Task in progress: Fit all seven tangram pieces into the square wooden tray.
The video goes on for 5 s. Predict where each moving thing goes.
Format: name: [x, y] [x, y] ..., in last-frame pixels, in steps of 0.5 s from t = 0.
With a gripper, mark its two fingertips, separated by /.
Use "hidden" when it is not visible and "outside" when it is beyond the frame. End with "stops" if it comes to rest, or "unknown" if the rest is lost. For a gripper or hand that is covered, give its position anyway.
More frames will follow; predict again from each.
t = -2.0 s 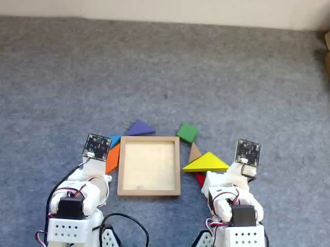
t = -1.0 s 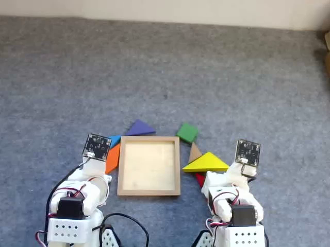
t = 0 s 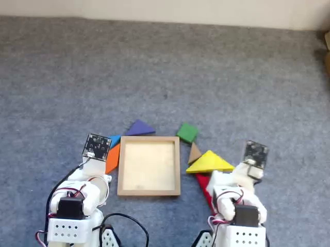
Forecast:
red triangle: [212, 191] [212, 191] [212, 191] [212, 191] [212, 191] [213, 191] [218, 186] [225, 176] [227, 172] stops
yellow triangle: [210, 163] [210, 165] [210, 165] [210, 165] [210, 165] [210, 165] [210, 164] [210, 160] [210, 156] stops
right gripper: [233, 173]/[238, 175] [247, 166]/[251, 168] [244, 163]/[249, 164] [227, 175]/[232, 174] [215, 192]/[219, 190] [216, 199]/[220, 197] [225, 197]/[230, 195] [236, 190]/[241, 188] [235, 185]/[241, 183] [228, 180]/[234, 178] [227, 173]/[236, 170]

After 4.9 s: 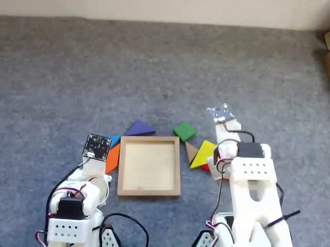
red triangle: [225, 171] [225, 171] [225, 171] [225, 171] [224, 171] [224, 171] [223, 171] [221, 168] [208, 164] [182, 164] [162, 166]
right gripper: [228, 174]/[235, 172] [224, 170]/[238, 163] [220, 172]/[237, 160] [217, 174]/[236, 159] [217, 174]/[235, 159] [217, 174]/[234, 160] [217, 175]/[233, 161] [215, 172]/[232, 159] [203, 169]/[220, 155] [177, 169]/[195, 155] [158, 172]/[176, 156]

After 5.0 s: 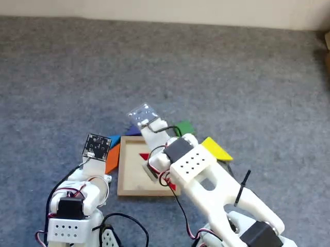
red triangle: [162, 166] [156, 162] [154, 161] [153, 162] [151, 163] [140, 165] [133, 166] stops
right gripper: [158, 172]/[176, 156] [150, 165]/[171, 157] [151, 164]/[172, 158] [159, 167]/[175, 161] [163, 169]/[175, 163] [152, 171]/[161, 165] [145, 171]/[151, 166] [148, 170]/[154, 165] [146, 173]/[152, 169] [168, 158]/[174, 155] [206, 153]/[214, 150]

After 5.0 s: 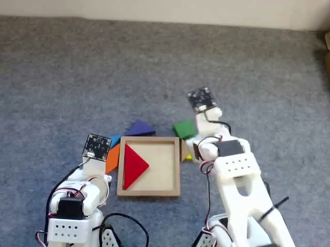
yellow triangle: [209, 151] [209, 151] [208, 152] [208, 153] [208, 153] [207, 154] [204, 155] [200, 160] [197, 165] stops
right gripper: [206, 153]/[214, 150] [204, 160]/[217, 144] [204, 162]/[213, 140] [204, 163]/[211, 139] [204, 163]/[211, 138] [203, 163]/[210, 140] [203, 164]/[209, 142] [203, 169]/[209, 148] [202, 174]/[208, 154] [196, 179]/[203, 157] [197, 180]/[203, 158]

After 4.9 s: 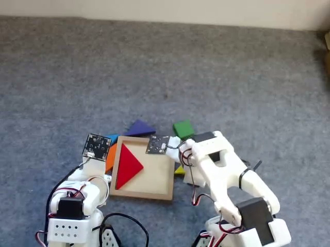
yellow triangle: [197, 165] [193, 167] stops
right gripper: [196, 180]/[203, 157] [198, 178]/[204, 159] [202, 179]/[208, 162] [210, 185]/[218, 168] [218, 191]/[228, 174] [216, 187]/[230, 171] [200, 185]/[210, 163] [193, 181]/[199, 156] [188, 179]/[191, 154] [185, 179]/[188, 153] [185, 178]/[187, 153]

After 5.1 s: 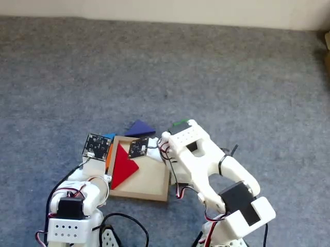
yellow triangle: [191, 169] [191, 171] [190, 173] [190, 176] [190, 176] [190, 177] [189, 178] [187, 177] [183, 170] [157, 173] [149, 170]
right gripper: [185, 178]/[187, 153] [185, 180]/[188, 155] [187, 182]/[189, 158] [189, 185]/[190, 161] [187, 190]/[188, 163] [185, 190]/[186, 163] [184, 189]/[185, 163] [184, 186]/[186, 162] [180, 180]/[183, 154] [155, 184]/[160, 157] [146, 181]/[154, 154]

